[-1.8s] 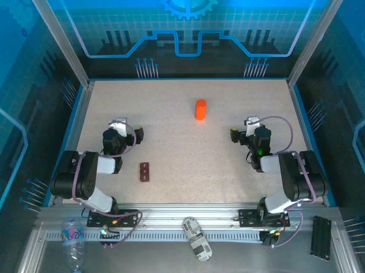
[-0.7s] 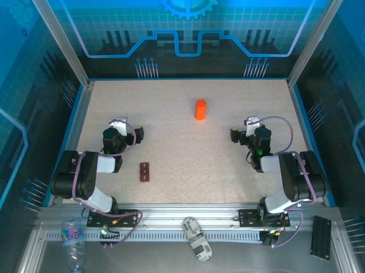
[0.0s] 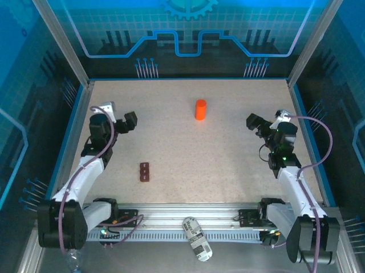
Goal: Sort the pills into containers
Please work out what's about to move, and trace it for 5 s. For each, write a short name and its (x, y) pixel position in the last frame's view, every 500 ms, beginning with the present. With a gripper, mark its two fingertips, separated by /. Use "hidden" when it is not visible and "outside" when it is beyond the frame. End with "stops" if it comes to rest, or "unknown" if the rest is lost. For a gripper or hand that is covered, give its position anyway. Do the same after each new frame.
dark red pill organizer: (145, 172) (145, 172) (145, 172) (146, 172) (147, 172) (168, 164) (194, 156) (205, 155) (208, 155) (204, 156) (198, 156)
robot's left gripper: (113, 117)/(132, 113) (120, 129)/(135, 119) (107, 121)/(121, 109) (100, 123)/(110, 108) (101, 121)/(111, 105) (105, 120)/(114, 105) (132, 121)/(144, 109) (150, 130)/(165, 122) (150, 137)/(166, 130) (149, 135)/(165, 129) (144, 139)/(160, 132)
robot's right gripper: (252, 114)/(268, 122) (188, 150)/(207, 148) (139, 175)/(159, 165) (138, 174)/(157, 165) (143, 173)/(161, 163) (164, 167)/(182, 159) (189, 156)/(208, 152) (203, 154)/(223, 153) (198, 154)/(217, 153) (187, 164)/(206, 162) (178, 149)/(197, 147)

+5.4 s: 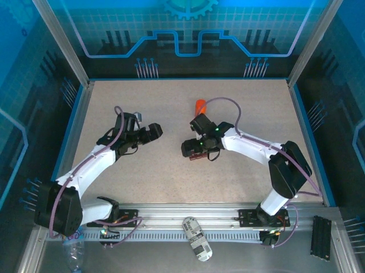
dark red pill organizer: (198, 156) hidden hidden (197, 148) (197, 148) (196, 148) (194, 150) (191, 150) stops
robot's right gripper: (186, 152)/(205, 149) (177, 169)/(195, 164) (173, 158)/(191, 155) (174, 145)/(191, 143) (188, 139)/(205, 139) (187, 146)/(204, 146) (178, 157)/(195, 156) (169, 157)/(186, 156) (174, 131)/(191, 129) (176, 137)/(192, 134) (179, 148)/(196, 145)

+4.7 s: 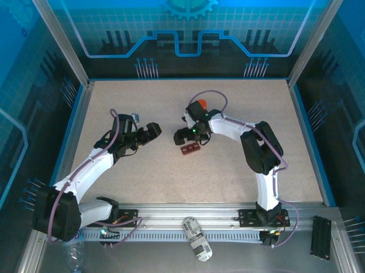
dark red pill organizer: (190, 148) (190, 148) (189, 148) (189, 148) (189, 148) (189, 148) (190, 146) (191, 140) (193, 135) stops
robot's left gripper: (145, 139)/(159, 130) (145, 141)/(159, 132) (145, 141)/(159, 132) (145, 141)/(160, 132) (146, 141)/(160, 132) (146, 141)/(160, 132) (146, 141)/(160, 132) (150, 139)/(163, 129) (175, 136)/(184, 126) (184, 133)/(192, 123) (187, 132)/(194, 122)
robot's right gripper: (178, 143)/(194, 139) (180, 149)/(196, 146) (176, 163)/(192, 159) (184, 164)/(202, 156) (182, 164)/(196, 159) (181, 163)/(193, 159) (182, 162)/(191, 159) (188, 155)/(194, 153) (191, 143)/(196, 142) stops

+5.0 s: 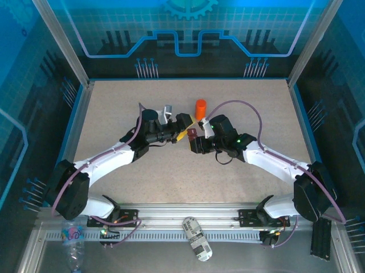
dark red pill organizer: (193, 138) (193, 139) (192, 141) (192, 148) (192, 152) (193, 153) (193, 154) (194, 152) (196, 151) stops
robot's left gripper: (187, 132)/(194, 122) (188, 132)/(196, 122) (194, 127)/(202, 118) (164, 128)/(174, 118) (159, 135)/(170, 125) (160, 137)/(171, 126) (161, 138)/(172, 127) (161, 137)/(172, 126) (161, 138)/(172, 128) (172, 141)/(189, 142) (177, 149)/(193, 160)
robot's right gripper: (191, 145)/(196, 144) (191, 147)/(196, 145) (189, 149)/(195, 147) (194, 159)/(199, 157) (192, 164)/(198, 159) (193, 165)/(204, 157) (197, 164)/(209, 156) (200, 160)/(213, 153) (205, 156)/(219, 150) (209, 148)/(224, 147) (213, 148)/(229, 152)

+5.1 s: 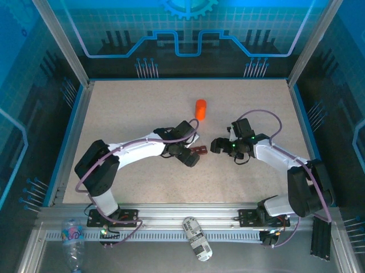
robot's left gripper: (178, 148)/(193, 160) (178, 148)/(193, 160) (174, 145)/(190, 156) (173, 143)/(188, 153) (170, 139)/(186, 146) (171, 140)/(188, 147) (172, 134)/(189, 139) (159, 140)/(175, 139) (150, 138)/(164, 130) (149, 136)/(162, 128) (149, 134)/(163, 126)
robot's right gripper: (213, 149)/(228, 153) (212, 149)/(227, 153) (208, 147)/(224, 150) (203, 149)/(219, 150) (203, 149)/(219, 150) (203, 149)/(219, 150) (201, 145)/(219, 146) (204, 122)/(224, 122) (195, 102)/(213, 100) (193, 107)/(206, 105) (195, 110)/(204, 109)

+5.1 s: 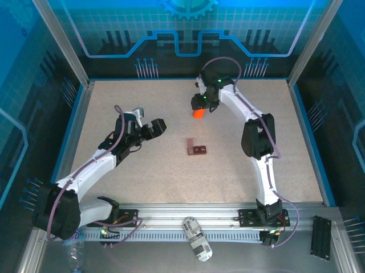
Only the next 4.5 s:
orange pill bottle: (199, 109) (199, 105) (198, 117) (194, 121) (191, 121) (189, 122) (187, 118) stops
robot's left gripper: (149, 130)/(164, 124) (167, 115)/(181, 123) (186, 113)/(197, 129) (189, 116)/(198, 130) (191, 118)/(197, 129) (191, 120)/(196, 129) (185, 120)/(192, 127) stops
robot's right gripper: (195, 108)/(203, 106) (199, 99)/(207, 97) (198, 115)/(205, 115) (191, 119)/(197, 118) (187, 120)/(193, 119) (187, 121)/(193, 120) (206, 111)/(218, 113) (208, 112)/(219, 119) (187, 105)/(200, 110) (185, 106)/(195, 109)

